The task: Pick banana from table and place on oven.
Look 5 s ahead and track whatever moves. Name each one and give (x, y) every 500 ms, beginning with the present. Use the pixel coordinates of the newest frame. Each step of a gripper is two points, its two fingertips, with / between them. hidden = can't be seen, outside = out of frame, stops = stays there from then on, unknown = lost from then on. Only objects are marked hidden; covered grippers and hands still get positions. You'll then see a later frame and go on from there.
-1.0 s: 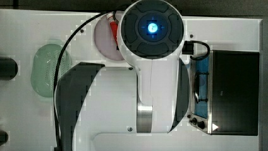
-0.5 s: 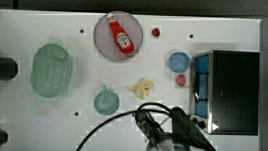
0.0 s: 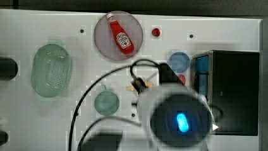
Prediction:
peeled toy banana: (141, 89) hidden hidden (141, 89) hidden hidden hidden hidden (214, 79) (226, 88) (232, 92)
gripper: (159, 110)/(141, 88) (154, 97)/(141, 82) (153, 94)/(142, 80) (148, 98)/(138, 85) (142, 96)/(136, 89) (143, 91)/(138, 85) (149, 81)/(143, 74) (181, 73)/(174, 64) (222, 92)/(217, 84) (234, 100)/(229, 93) (238, 103)/(225, 88)

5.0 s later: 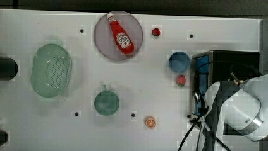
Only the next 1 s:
gripper: (237, 103)/(225, 89) (246, 102)/(229, 85) (195, 79)/(174, 63)

